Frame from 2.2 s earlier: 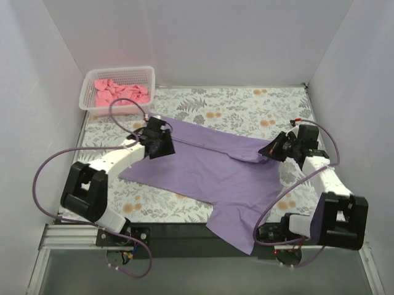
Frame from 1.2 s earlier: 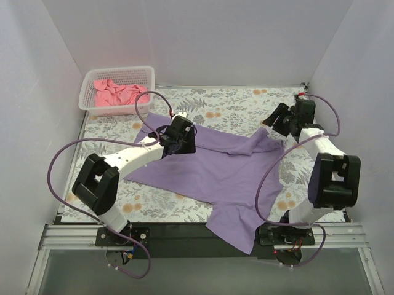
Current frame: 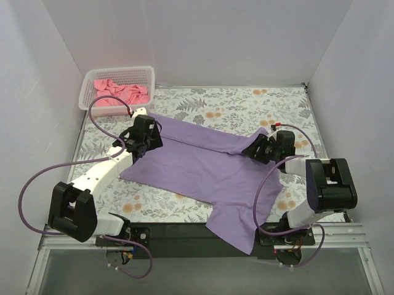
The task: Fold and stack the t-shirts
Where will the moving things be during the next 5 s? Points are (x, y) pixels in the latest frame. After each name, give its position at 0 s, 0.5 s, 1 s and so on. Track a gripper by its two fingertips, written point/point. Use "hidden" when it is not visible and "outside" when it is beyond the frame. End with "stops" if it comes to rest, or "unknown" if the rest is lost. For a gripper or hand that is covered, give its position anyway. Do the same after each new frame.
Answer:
robot's left gripper: (146, 144)/(158, 141) (146, 145)/(159, 141) (147, 145)/(159, 142) (148, 145)/(160, 142) (148, 145)/(160, 142) (149, 146)/(161, 143) (150, 146)/(163, 143) (166, 150)/(178, 148) (194, 162)/(205, 161) (197, 164)/(208, 164) (198, 165)/(209, 165)
robot's right gripper: (243, 151)/(250, 155) (237, 143)/(244, 146) (237, 142)/(242, 144) (241, 144)/(248, 146) (238, 147)/(242, 149) (235, 150)/(235, 150) (230, 160)/(230, 160) (245, 149)/(253, 152) (257, 144)/(263, 147) (250, 138)/(255, 140) (249, 139)/(252, 140)

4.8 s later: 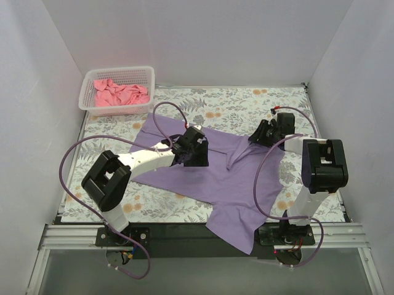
robot's left gripper: (198, 165)/(209, 165) (198, 166)/(209, 165) (203, 163)/(213, 163) (217, 164)/(224, 164) (225, 169)/(232, 169) (229, 169)/(231, 169) (230, 163)/(232, 163) (227, 165)/(229, 165) (227, 164)/(229, 164) stops
robot's right gripper: (249, 138)/(254, 140) (250, 138)/(250, 138) (259, 142)/(259, 142) (265, 165)/(265, 165) (266, 168)/(266, 168) (266, 168)/(266, 168) (268, 170)/(268, 170) (267, 174)/(267, 174) (266, 176)/(266, 176) stops

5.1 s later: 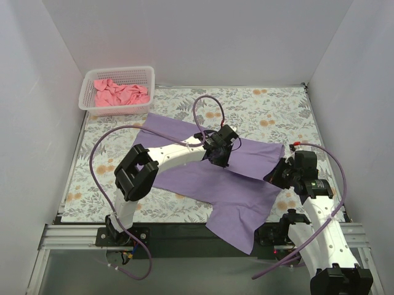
purple t-shirt: (209, 173) (209, 173) (209, 173) (209, 173) (209, 173) (209, 173) (209, 173) (210, 173) (218, 166) (229, 158) (229, 158)
robot's left gripper: (223, 165)/(225, 166) (220, 170)/(222, 171) (195, 140)/(205, 140) (162, 129)/(171, 126) (160, 132)/(168, 130) (156, 133)/(164, 131) (151, 134)/(164, 132) (142, 138)/(157, 133) (139, 148)/(154, 142) (140, 158)/(154, 152) (140, 174)/(150, 170)
robot's right gripper: (264, 178)/(264, 178) (259, 192)/(259, 192) (273, 155)/(280, 159) (281, 150)/(286, 154) (280, 153)/(280, 153) (285, 156)/(285, 156) (287, 154)/(289, 156) (274, 152)/(277, 154) (279, 131)/(282, 134) (279, 120)/(287, 124) (252, 151)/(262, 153)

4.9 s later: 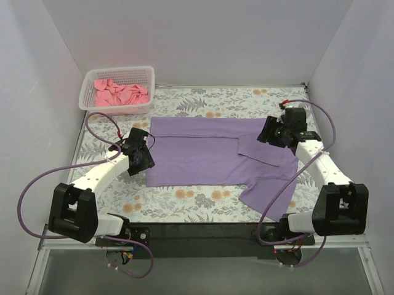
robot's left gripper: (139, 172)/(150, 167) (142, 182)/(151, 177) (146, 185)/(150, 183) (147, 184)/(149, 183) (148, 184)/(149, 183) (149, 182)/(151, 182) (150, 182)/(151, 181) (150, 181)/(151, 181) (149, 181)/(151, 181) (149, 180)/(151, 179) (148, 171)/(149, 170)
robot's right gripper: (258, 138)/(269, 141) (253, 156)/(264, 157) (256, 157)/(267, 158) (271, 163)/(285, 167) (288, 177)/(296, 183) (291, 177)/(295, 181) (296, 177)/(300, 181) (295, 179)/(299, 183) (299, 182)/(299, 182) (299, 186)/(299, 186) (298, 170)/(298, 170)

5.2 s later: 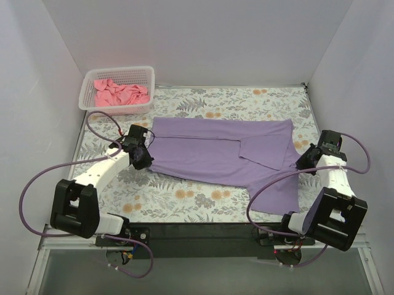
purple t-shirt: (232, 157) (228, 148) (227, 146) (227, 145) (226, 144) (226, 143) (226, 143) (226, 143) (225, 142) (223, 140) (221, 138)
robot's left gripper: (148, 166)/(149, 165) (144, 152)/(145, 151) (146, 143)/(147, 142) (148, 141)/(149, 141) (146, 141)/(147, 140) (145, 142)/(147, 142) (141, 145)/(148, 142) (135, 137)/(148, 130) (134, 157)/(150, 151) stops
robot's right gripper: (298, 167)/(298, 167) (299, 156)/(299, 156) (297, 152)/(297, 152) (297, 154)/(297, 154) (296, 153)/(296, 153) (296, 146)/(296, 146) (293, 143)/(298, 146) (278, 151)/(290, 155) (264, 173)/(273, 175) (268, 161)/(268, 161) (265, 122)/(265, 122)

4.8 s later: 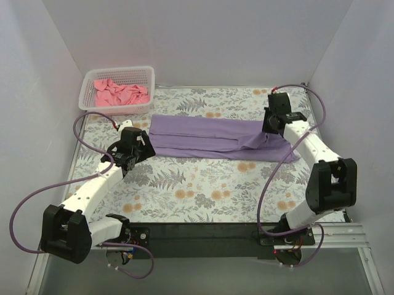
purple t-shirt: (221, 138) (221, 138) (221, 138) (221, 138) (221, 138) (221, 138) (222, 148) (224, 154) (224, 155) (222, 155) (215, 156)
robot's left gripper: (136, 156)/(152, 150) (137, 159)/(152, 153) (138, 160)/(153, 154) (136, 163)/(149, 154) (144, 159)/(153, 151) (147, 157)/(149, 155) (144, 170)/(145, 169) (134, 183)/(141, 171) (154, 158)/(164, 150) (157, 169)/(164, 163) (140, 167)/(150, 157)
robot's right gripper: (268, 130)/(268, 130) (265, 121)/(265, 121) (268, 120)/(279, 122) (290, 145)/(301, 153) (291, 155)/(296, 164) (292, 155)/(295, 161) (300, 166)/(300, 166) (304, 164)/(308, 171) (282, 150)/(288, 154) (260, 155)/(265, 156) (260, 152)/(266, 153)

